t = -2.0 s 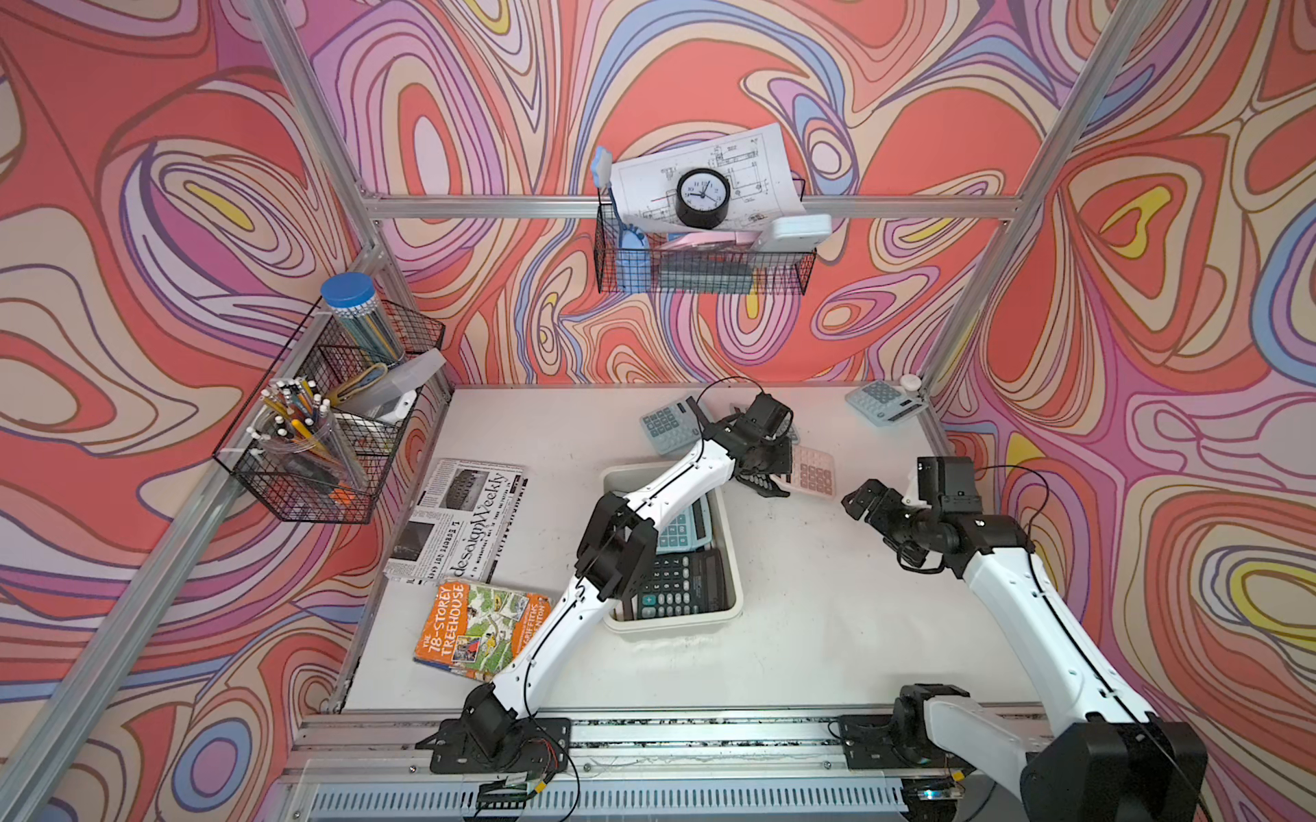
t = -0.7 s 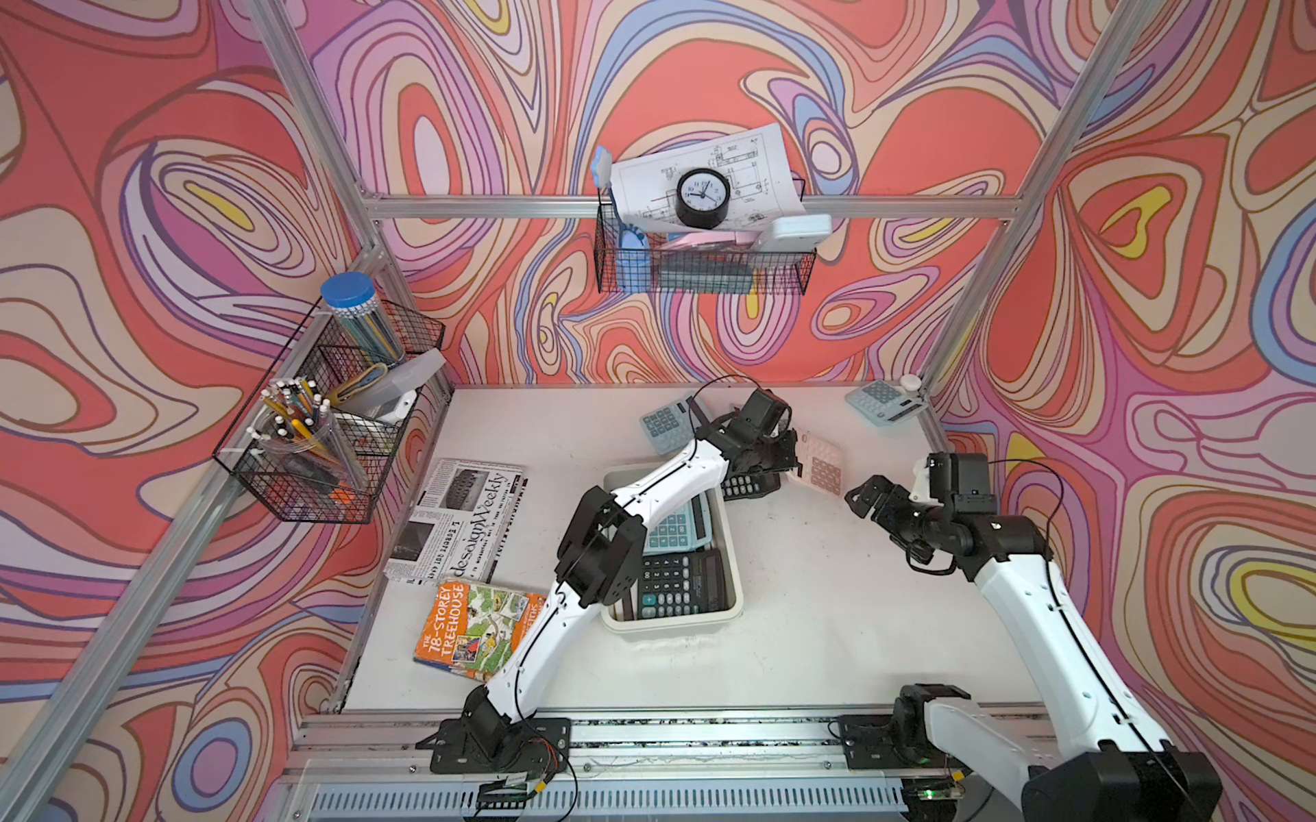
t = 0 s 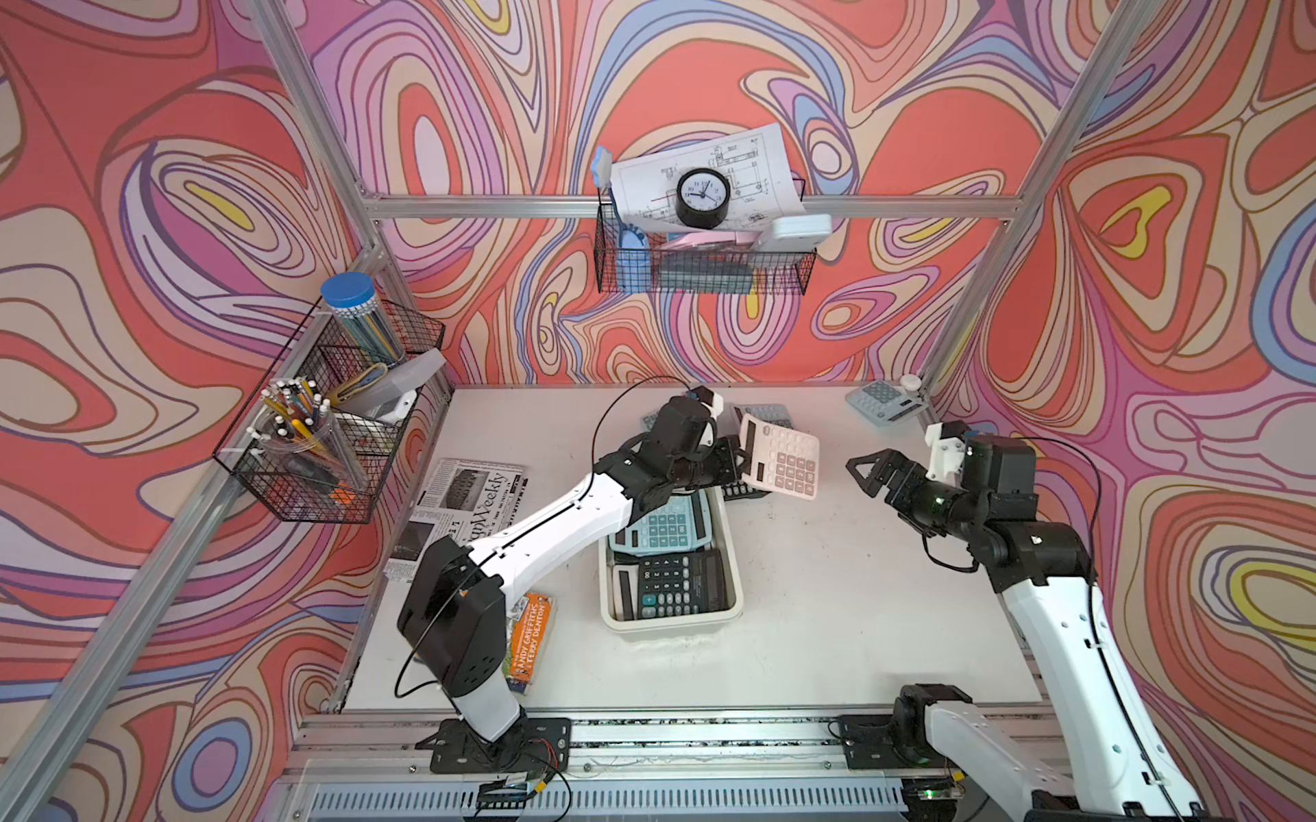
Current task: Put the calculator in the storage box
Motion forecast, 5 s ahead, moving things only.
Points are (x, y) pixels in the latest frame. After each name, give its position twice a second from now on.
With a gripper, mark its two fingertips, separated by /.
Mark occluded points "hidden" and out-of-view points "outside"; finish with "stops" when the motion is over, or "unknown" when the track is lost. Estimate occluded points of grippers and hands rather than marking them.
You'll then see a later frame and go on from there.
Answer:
pink calculator: (779, 456) (720, 474) (694, 495) (693, 520) (691, 515) (684, 533) (663, 573) (659, 582) stops
robot's left gripper: (750, 459)/(751, 459) (685, 483)/(687, 482) (653, 516)/(655, 515) (657, 531)/(658, 530) (656, 528)/(656, 527) (606, 531)/(641, 513) (567, 540)/(615, 523) (568, 543)/(616, 525) (564, 543)/(612, 523) (567, 558)/(614, 537) (572, 560)/(614, 536)
robot's right gripper: (852, 464)/(889, 494) (816, 471)/(827, 495) (779, 481)/(783, 498) (729, 494)/(736, 507) (716, 505)/(718, 509) (708, 518)/(710, 521) (679, 558)/(683, 561) (676, 558)/(689, 563) (687, 549)/(704, 552) (658, 585)/(675, 584) (637, 586)/(654, 584)

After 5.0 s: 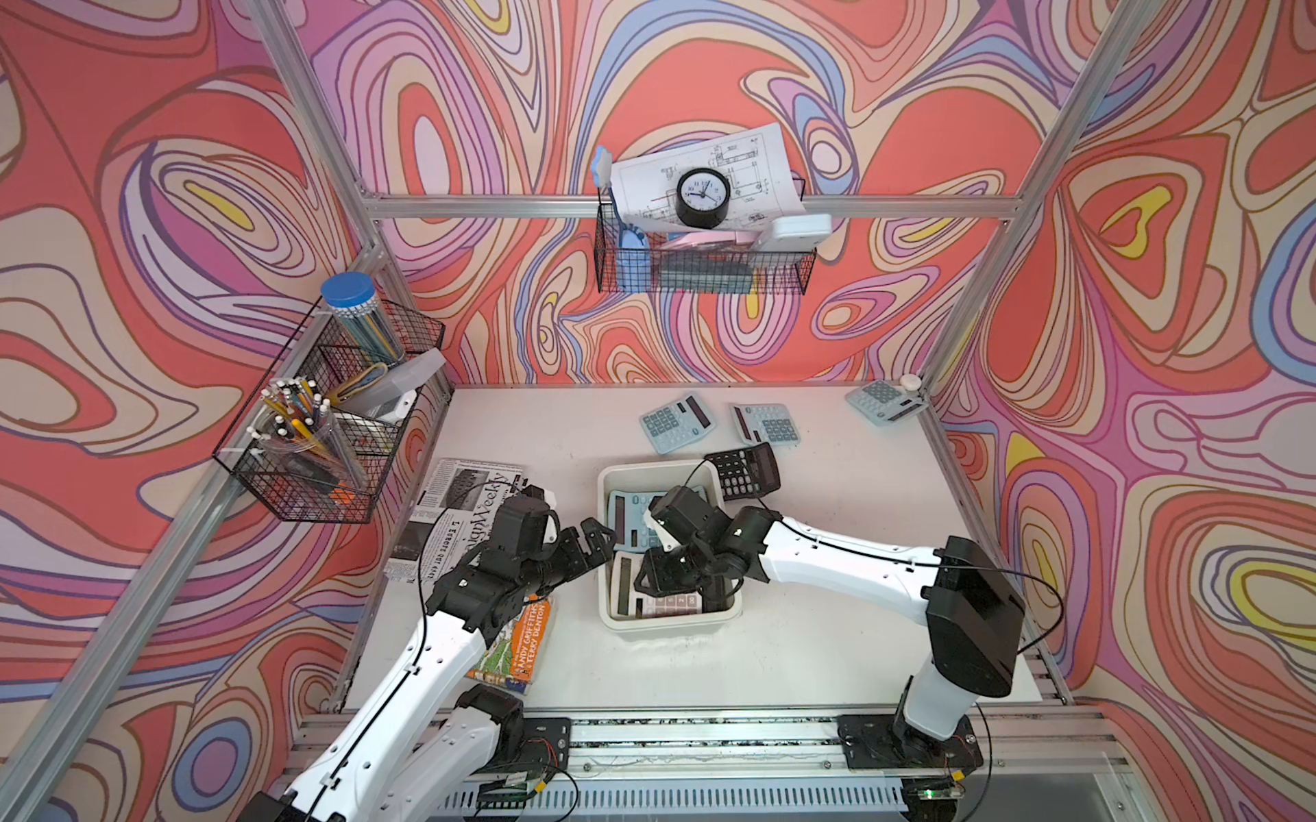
black calculator: (744, 473) (744, 473) (744, 473) (743, 472) (738, 469) (744, 471) (751, 453) (735, 455) (711, 459) (648, 491) (639, 506)
robot's left gripper: (572, 560)/(614, 536) (575, 533)/(620, 514) (584, 523)/(628, 505) (581, 520)/(624, 501) (580, 525)/(622, 505) (574, 527)/(617, 508) (563, 525)/(606, 504) (565, 524)/(607, 502) (558, 531)/(600, 507) stops
robot's right gripper: (637, 586)/(654, 584) (702, 498)/(733, 501) (771, 463)/(812, 478) (772, 482)/(795, 492) (761, 475)/(768, 479) (770, 480)/(773, 482) (784, 464)/(787, 466) (773, 467)/(776, 469) (736, 477)/(739, 478) (682, 499)/(685, 500) (672, 511)/(676, 512)

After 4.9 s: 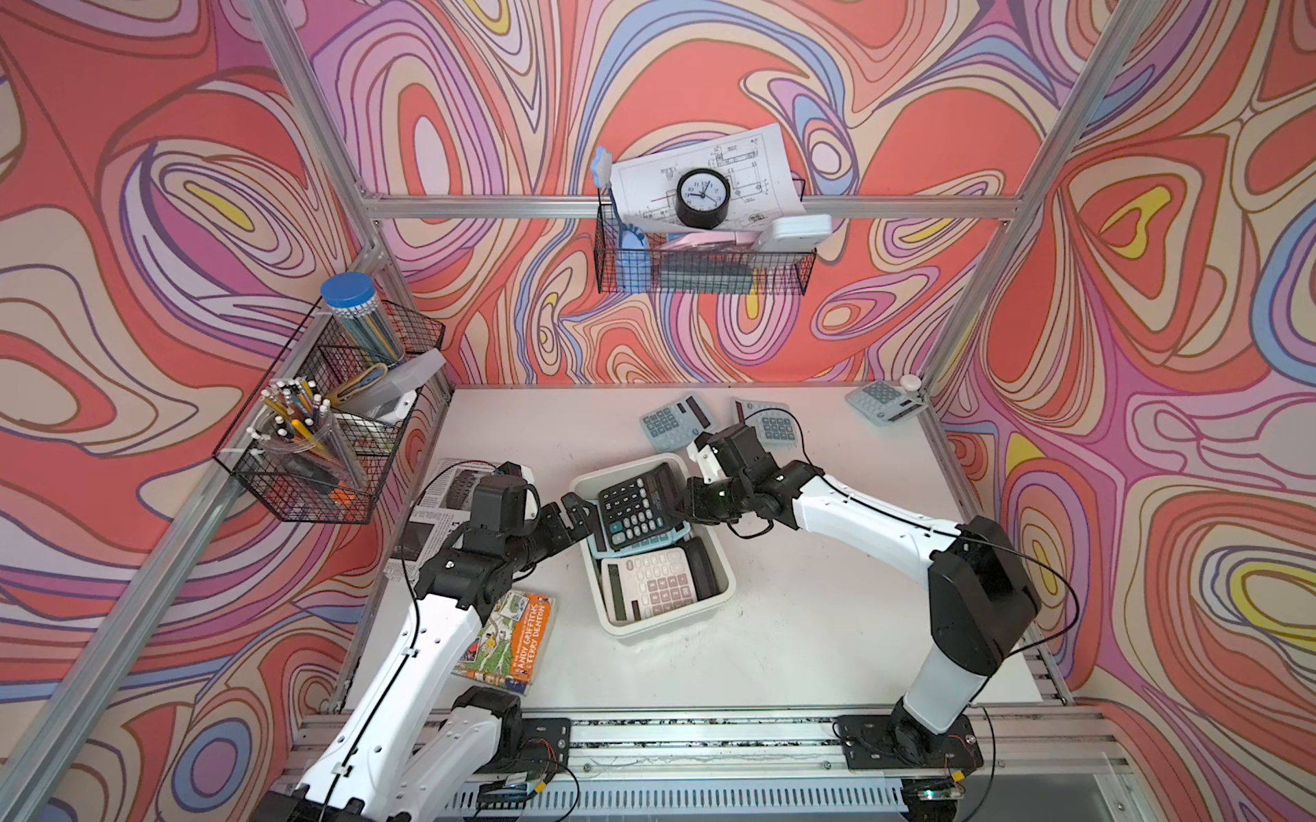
light blue calculator: (763, 421) (763, 421) (763, 421) (763, 421) (763, 421) (763, 421) (759, 421) (757, 421) (757, 421) (783, 442) (777, 442)
robot's left gripper: (550, 533)/(593, 508) (554, 540)/(596, 514) (566, 544)/(606, 517) (571, 533)/(611, 508) (580, 527)/(619, 502) (587, 508)/(623, 483) (596, 507)/(631, 481) (577, 511)/(616, 487) (579, 510)/(618, 485) (577, 506)/(616, 482) (584, 499)/(622, 478)
robot's right gripper: (672, 510)/(676, 511) (669, 502)/(684, 504) (679, 489)/(704, 491) (678, 512)/(704, 515) (681, 535)/(706, 539) (735, 458)/(765, 465) (723, 441)/(751, 441) (734, 436)/(753, 432) (749, 429)/(755, 427) (768, 439)/(773, 438) (774, 449)/(779, 449)

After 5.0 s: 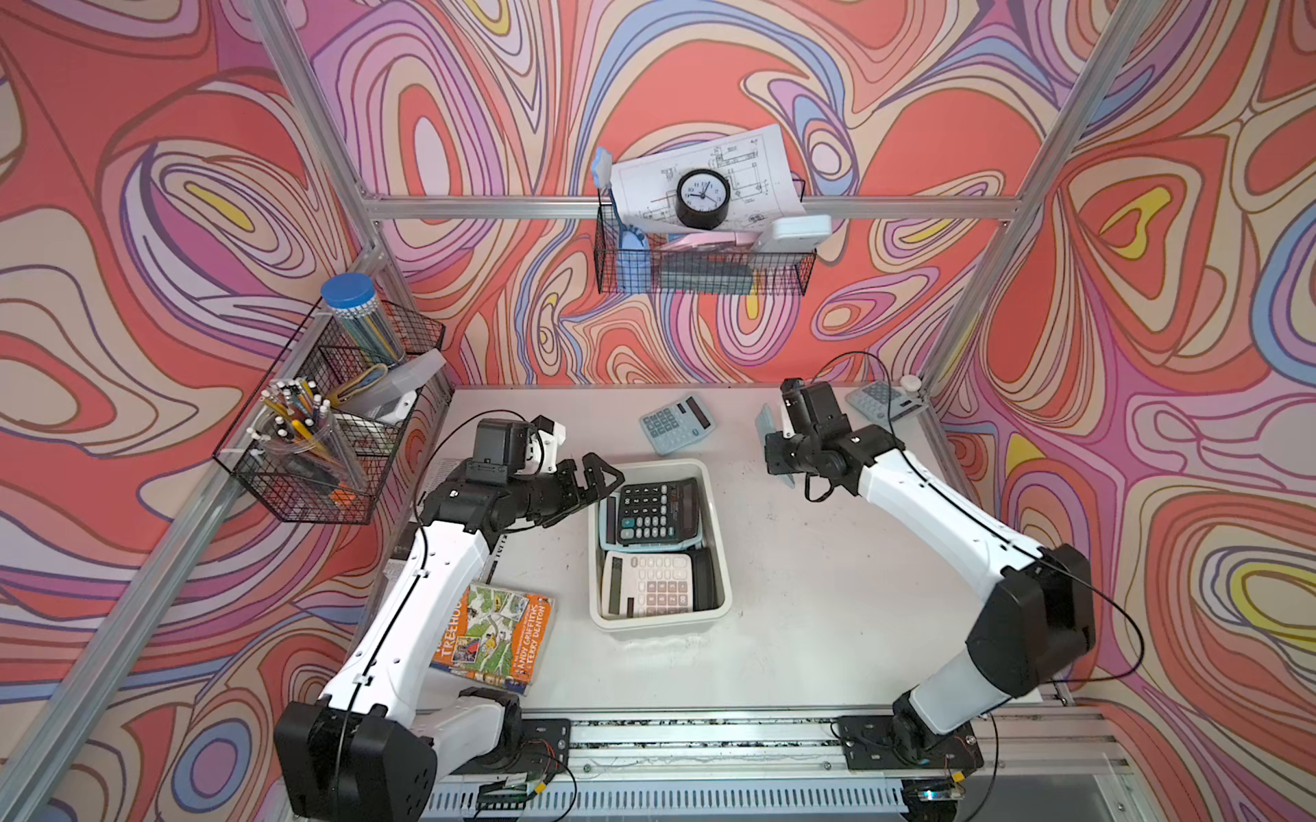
light blue calculator: (777, 442) (720, 434) (677, 446) (652, 456) (642, 481) (640, 479) (641, 470) (629, 455) stops
robot's left gripper: (584, 499)/(622, 478) (598, 494)/(633, 473) (607, 491)/(633, 455) (618, 489)/(636, 442) (630, 489)/(638, 463) (634, 479)/(637, 469) (632, 469)/(635, 459) (611, 447)/(614, 437) (596, 450)/(599, 441) (596, 451)/(599, 443) (592, 460)/(604, 429)
robot's right gripper: (774, 449)/(779, 449) (733, 453)/(738, 450) (702, 474)/(706, 469) (682, 493)/(685, 487) (665, 509)/(668, 503) (661, 513)/(665, 502) (653, 521)/(694, 471) (668, 450)/(706, 462) (631, 459)/(642, 497) (628, 466)/(632, 488) (628, 479)/(629, 484)

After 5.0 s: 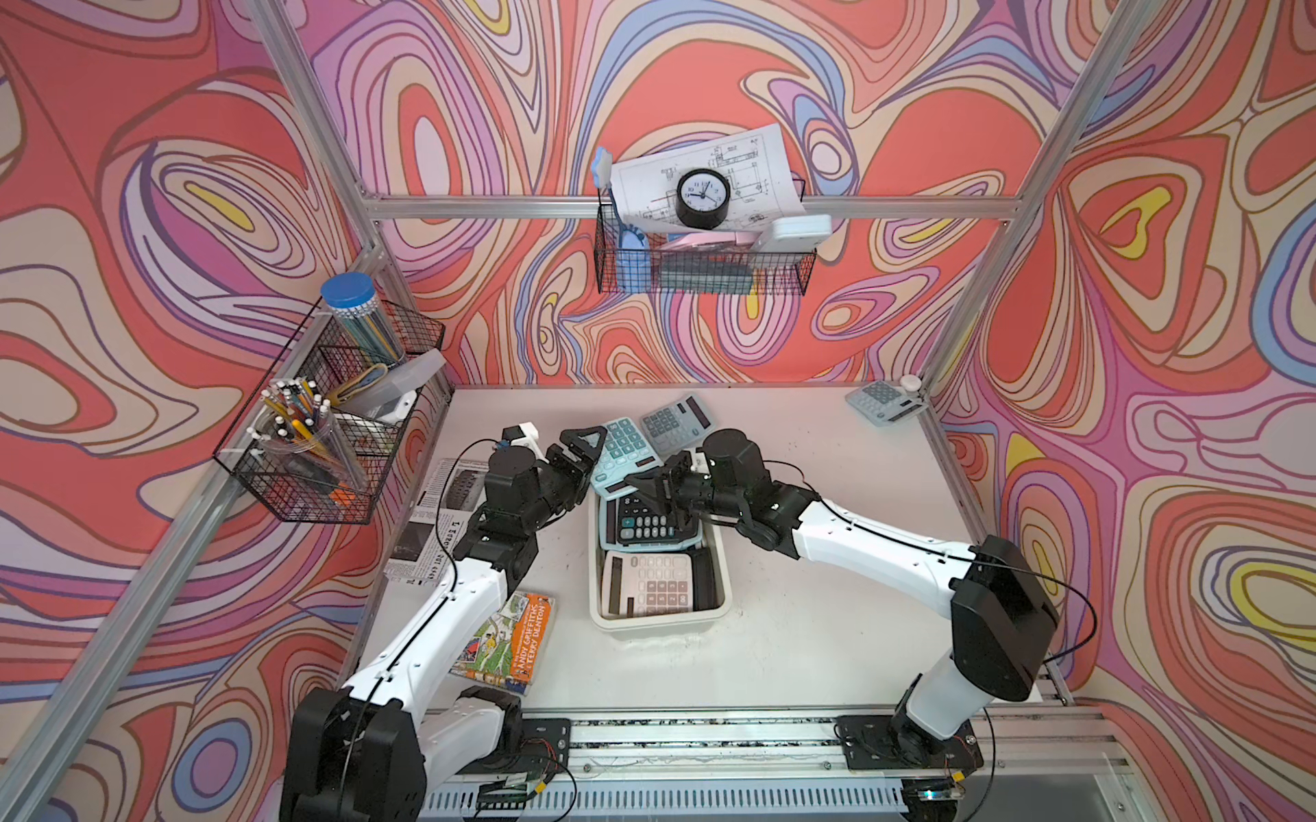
light blue calculator: (623, 456) (650, 450) (656, 512) (660, 554) (661, 566) (662, 576) stops
robot's left gripper: (592, 460)/(604, 429) (569, 476)/(601, 441) (536, 518)/(581, 489) (538, 524)/(584, 496) (541, 532)/(587, 504) (545, 533)/(590, 505) (551, 532)/(595, 505) (559, 504)/(602, 480) (564, 506)/(606, 484) (551, 516)/(593, 491) (536, 531)/(573, 499)
robot's right gripper: (628, 479)/(629, 484) (668, 476)/(672, 479) (688, 528)/(694, 528) (691, 563)/(696, 563) (695, 570)/(699, 570) (696, 566)/(706, 565) (691, 550)/(727, 543) (742, 468)/(787, 479) (832, 424)/(865, 460) (876, 431)/(896, 471) (894, 414)/(902, 447)

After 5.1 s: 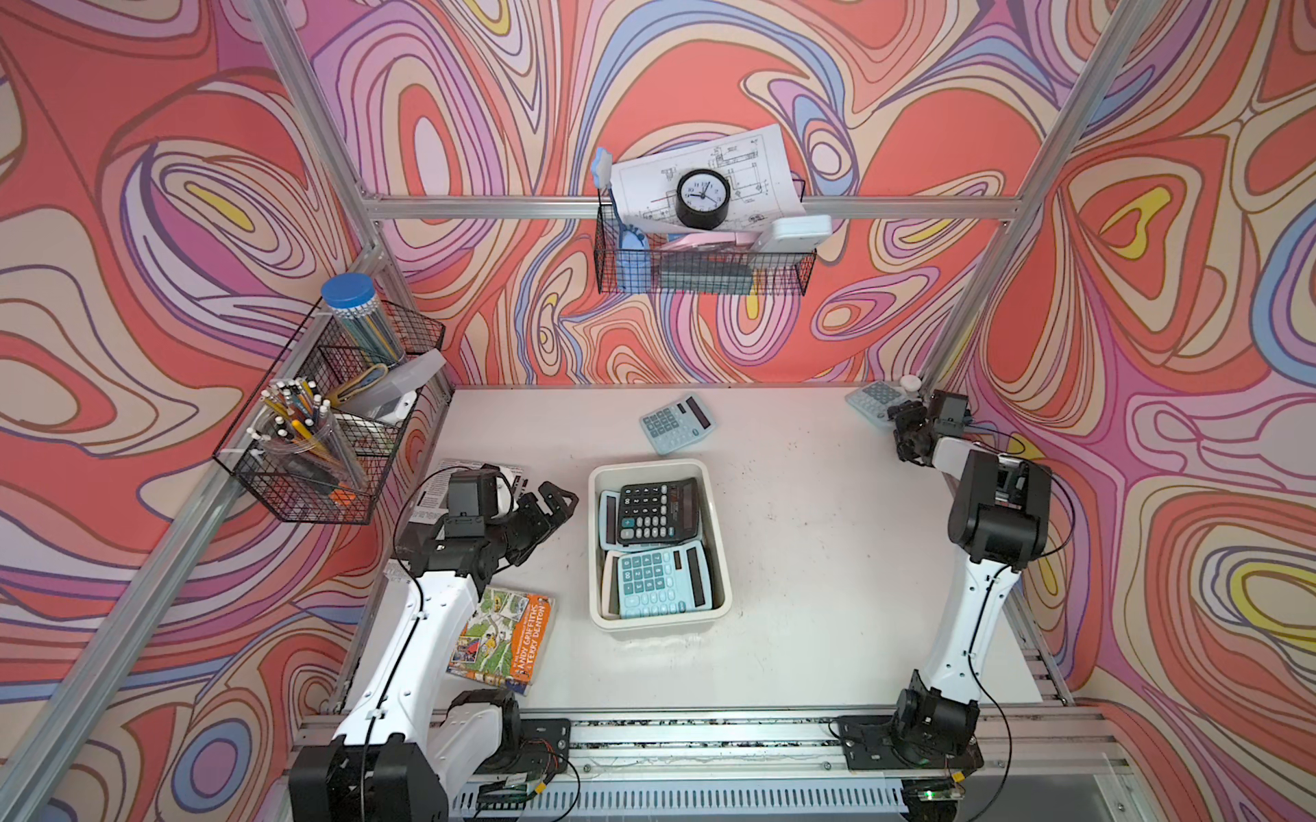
pink calculator: (652, 584) (654, 584) (657, 584) (681, 583) (701, 587) (724, 597) (738, 604) stops
black calculator: (656, 510) (658, 510) (661, 510) (681, 509) (714, 516) (746, 527) (763, 534) stops
light blue calculator: (664, 580) (666, 580) (668, 580) (691, 577) (714, 586) (737, 597) (751, 604) stops
light blue calculator: (884, 401) (878, 409) (870, 421) (847, 436) (825, 418) (805, 416) (772, 430) (706, 469) (688, 496) stops
white storage box: (658, 545) (660, 545) (664, 545) (685, 543) (710, 549) (736, 559) (753, 565) stops
light blue calculator: (650, 520) (652, 520) (655, 520) (675, 520) (707, 525) (735, 534) (751, 540) stops
robot's left gripper: (543, 531)/(576, 498) (571, 539)/(595, 504) (602, 552)/(632, 521) (629, 547)/(664, 521) (648, 528)/(688, 509) (698, 544)/(737, 522) (630, 507)/(667, 483) (619, 505)/(650, 485) (646, 513)/(655, 500) (655, 499)/(656, 497) (650, 491)/(651, 489)
robot's right gripper: (892, 409)/(899, 438) (890, 414)/(891, 423) (880, 432)/(880, 437) (857, 454)/(857, 459) (837, 429)/(837, 433) (837, 425)/(839, 429) (794, 437)/(796, 440) (730, 475)/(733, 475) (715, 492)/(717, 492) (707, 502)/(709, 502) (694, 480)/(710, 482)

